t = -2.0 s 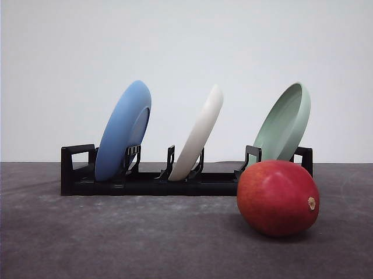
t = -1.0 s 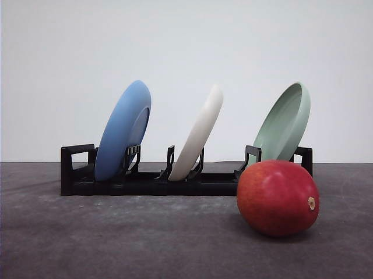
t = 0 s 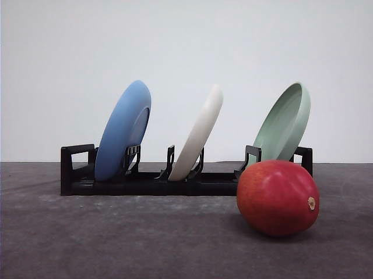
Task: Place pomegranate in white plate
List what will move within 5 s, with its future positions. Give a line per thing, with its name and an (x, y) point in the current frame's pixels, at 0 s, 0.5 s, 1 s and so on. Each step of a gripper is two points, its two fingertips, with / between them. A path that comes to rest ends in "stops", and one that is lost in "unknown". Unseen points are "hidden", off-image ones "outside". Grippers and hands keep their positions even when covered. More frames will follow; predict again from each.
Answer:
white plate: (196, 133) (196, 133) (196, 133) (196, 133) (196, 133) (196, 133) (195, 132) (196, 122) (204, 94) (174, 71) (119, 51)
left gripper: outside (33, 24)/(40, 20) (41, 24)/(70, 1) (135, 47)/(167, 40) (183, 95)/(217, 98) (199, 113)/(217, 114) (203, 119)/(216, 119) (204, 103)/(217, 104) (210, 63)/(224, 64) outside outside
right gripper: outside (358, 35)/(364, 41) (343, 24)/(372, 53) (343, 24)/(372, 57) (343, 24)/(372, 58) (343, 24)/(372, 58) (343, 24)/(372, 58) (343, 24)/(372, 58) (344, 25)/(372, 58) (345, 27)/(372, 61) (346, 31)/(372, 64)

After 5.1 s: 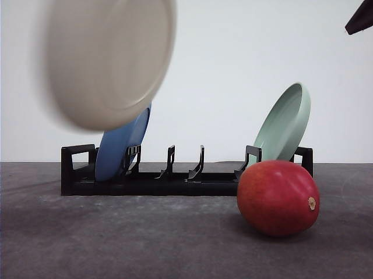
white plate: (108, 47) (85, 103) (125, 181) (125, 199) (125, 218) (125, 222) stops
red pomegranate: (278, 198) (278, 198) (278, 198) (278, 198) (278, 198) (278, 198) (278, 198) (278, 198) (278, 198) (276, 190) (248, 156)
left gripper: outside (135, 77)/(153, 70) (194, 174)/(212, 178) (162, 182)/(190, 189) (128, 191)/(166, 200) outside outside outside outside outside outside
right gripper: (347, 31)/(372, 65) (349, 34)/(372, 68) (351, 38)/(372, 72) (353, 41)/(372, 75) (355, 44)/(372, 78) (345, 56)/(368, 89) (331, 72)/(362, 103) (305, 105)/(349, 130) (268, 155)/(329, 172) (237, 187)/(311, 195) (214, 155)/(283, 156)

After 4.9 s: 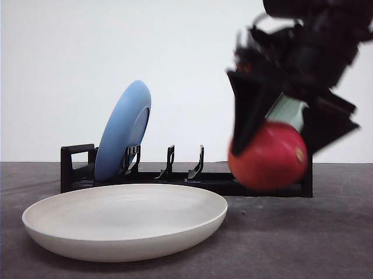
red pomegranate: (268, 155) (170, 158) (160, 173) (150, 189) (146, 191) stops
right gripper: (234, 154)/(303, 155) (137, 158)/(202, 164) (125, 135)/(189, 146) (113, 112)/(176, 129) (215, 101)/(268, 121) (306, 103)/(361, 120) (333, 112)/(340, 115) stops

